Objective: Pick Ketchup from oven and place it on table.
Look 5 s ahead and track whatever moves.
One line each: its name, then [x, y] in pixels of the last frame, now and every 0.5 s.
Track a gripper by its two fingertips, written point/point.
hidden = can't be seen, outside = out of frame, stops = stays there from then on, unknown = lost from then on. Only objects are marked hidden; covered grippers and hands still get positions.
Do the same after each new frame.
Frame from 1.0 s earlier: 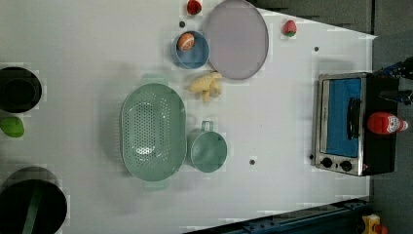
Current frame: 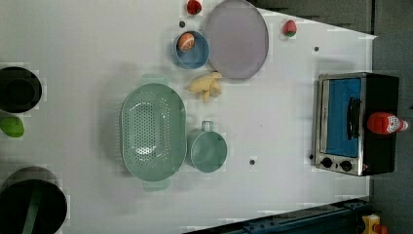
red ketchup bottle: [386, 123] [386, 123] [386, 123] [391, 114] [398, 102] [401, 87] [290, 91] [301, 105] [284, 114] [275, 121] [275, 120]
robot gripper: outside outside [396, 112]/[396, 140] [396, 102]/[401, 129] [396, 88]/[407, 113] [391, 73]/[411, 99] [272, 92]/[302, 108] [285, 102]/[310, 120] [274, 108]/[293, 126] [301, 95]/[313, 121] [352, 77]/[364, 109]

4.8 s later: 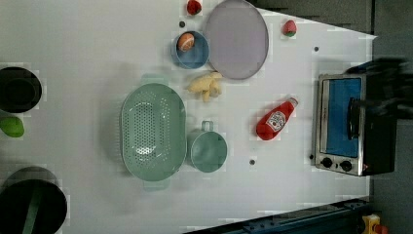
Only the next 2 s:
robot gripper: [347, 71]/[356, 103] [361, 86]/[375, 118] [372, 99]/[390, 130] [382, 94]/[397, 127] [383, 94]/[397, 126]

